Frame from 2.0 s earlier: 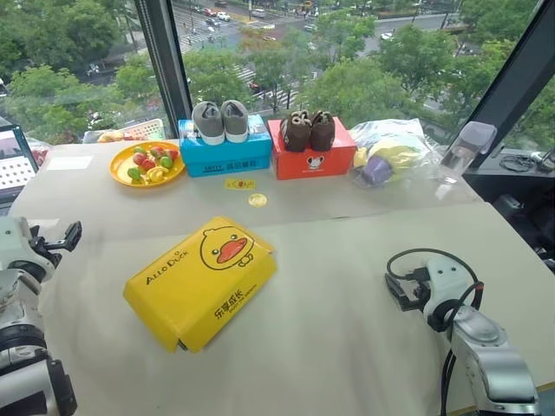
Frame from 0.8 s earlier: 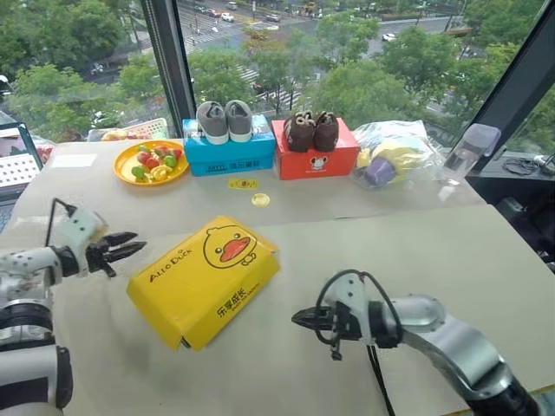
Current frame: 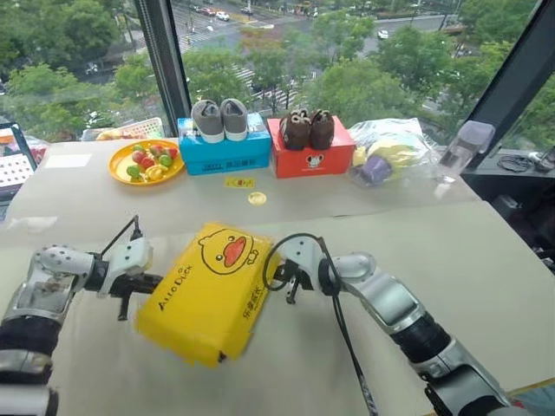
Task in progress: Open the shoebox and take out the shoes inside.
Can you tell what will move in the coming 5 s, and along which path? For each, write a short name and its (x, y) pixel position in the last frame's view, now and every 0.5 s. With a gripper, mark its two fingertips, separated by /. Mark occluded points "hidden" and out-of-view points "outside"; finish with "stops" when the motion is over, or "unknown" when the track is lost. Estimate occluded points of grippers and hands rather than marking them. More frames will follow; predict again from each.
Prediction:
yellow duck shoebox: (211, 291) (259, 295) (271, 291) (270, 291) (269, 291) (252, 286) (227, 279) (219, 291) stops
left gripper: (177, 285)/(176, 282) (212, 295)/(211, 291) (225, 294)/(225, 290) (169, 284)/(168, 281) (140, 308)/(139, 304) (126, 298)/(124, 295) (107, 275)/(105, 271) (66, 250)/(64, 246) (143, 276)/(142, 273) (166, 288)/(166, 284) (170, 288)/(170, 285)
right gripper: (265, 274)/(265, 270) (282, 260)/(284, 257) (297, 254)/(298, 250) (316, 276)/(317, 272) (303, 300)/(304, 297) (259, 278)/(259, 274) (196, 226)/(196, 222) (172, 277)/(172, 274) (206, 216)/(206, 212) (251, 264)/(248, 230) (256, 278)/(250, 250)

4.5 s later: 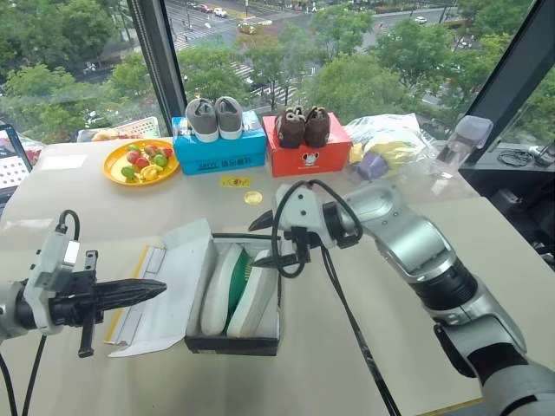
yellow duck shoebox: (219, 291) (219, 291) (219, 291) (218, 286) (216, 276) (220, 279) (227, 280) stops
green shoe with white sole: (255, 294) (256, 295) (256, 297) (248, 289) (234, 272) (228, 254) (236, 208) (325, 195) (374, 229) (373, 248) (373, 248)
green shoe with white sole: (228, 289) (228, 289) (228, 289) (223, 278) (214, 258) (220, 265) (231, 272) stops
left gripper: (166, 288)/(166, 284) (170, 288)/(170, 285) (174, 289)/(174, 286) (179, 287)/(178, 283) (183, 281)/(182, 278) (184, 278)/(183, 274) (183, 276)/(183, 273) (182, 277)/(181, 274) stops
right gripper: (251, 264)/(248, 230) (256, 278)/(250, 250) (261, 292)/(252, 269) (259, 285)/(251, 270) (248, 265)/(245, 250) (243, 251)/(245, 237) (254, 210)/(261, 197) (330, 197)/(339, 187) (362, 241)/(374, 229) (354, 269)/(387, 257) (268, 242)/(266, 193)

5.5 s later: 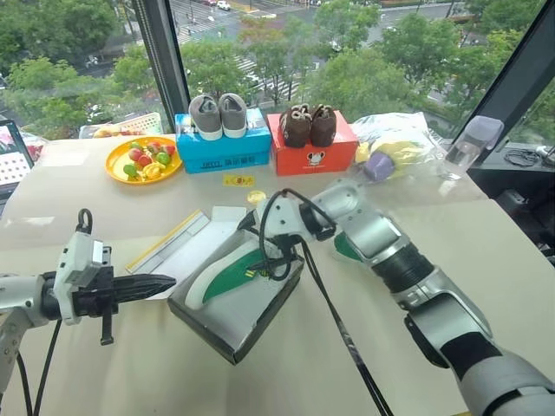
yellow duck shoebox: (227, 280) (223, 281) (221, 279) (219, 280) (229, 275) (243, 267) stops
green shoe with white sole: (230, 275) (224, 274) (222, 272) (220, 273) (218, 264) (216, 250) (293, 191) (358, 274) (373, 288) (379, 292) (379, 292)
left gripper: (176, 283)/(175, 279) (177, 280)/(176, 276) (179, 282)/(178, 278) (179, 276)/(179, 273) (180, 274)/(179, 271) (180, 273)/(179, 270) (185, 272)/(184, 269) (198, 274)/(197, 270) (197, 276)/(196, 272) (197, 275)/(196, 271) (198, 263)/(197, 260)
right gripper: (247, 269)/(238, 228) (243, 272)/(231, 245) (236, 268)/(225, 252) (232, 266)/(225, 256) (231, 255)/(228, 249) (230, 242)/(231, 237) (306, 188)/(307, 184) (363, 267)/(364, 263) (379, 278)/(380, 275) (379, 280)/(380, 276) (401, 264)/(403, 261)

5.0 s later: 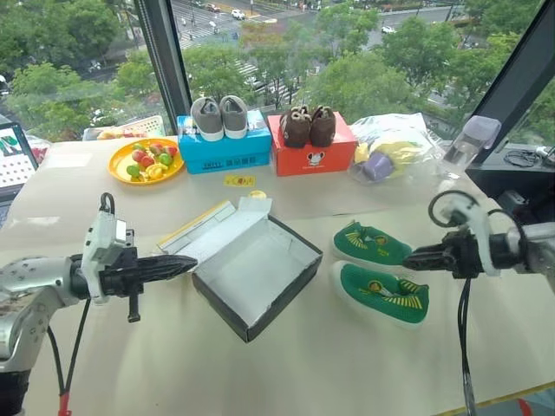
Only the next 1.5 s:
left gripper: (198, 263)/(197, 260) (138, 231)/(135, 228) (109, 241)/(105, 240) (120, 240)/(116, 238)
right gripper: (401, 264)/(403, 261) (398, 211)/(400, 206) (439, 247)/(442, 242) (448, 249)/(451, 244)

